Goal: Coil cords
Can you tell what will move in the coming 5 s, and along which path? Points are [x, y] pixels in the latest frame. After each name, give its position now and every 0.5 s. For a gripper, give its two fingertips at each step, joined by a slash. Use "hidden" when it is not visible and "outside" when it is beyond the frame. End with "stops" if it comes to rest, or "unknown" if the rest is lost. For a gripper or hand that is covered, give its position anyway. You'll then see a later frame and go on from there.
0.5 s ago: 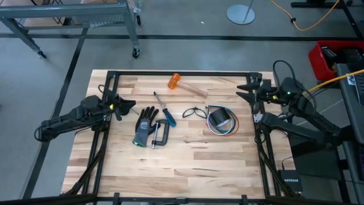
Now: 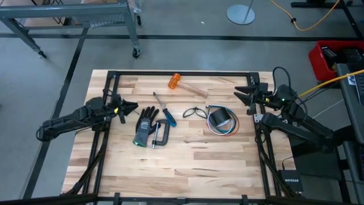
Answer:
robot's right gripper: [233, 92]/[234, 88] [230, 94]/[231, 90] [226, 97]/[227, 94] [223, 104]/[224, 100] [223, 103]/[225, 99] [223, 103]/[225, 100] [222, 105]/[224, 102] [223, 114]/[223, 110] stops

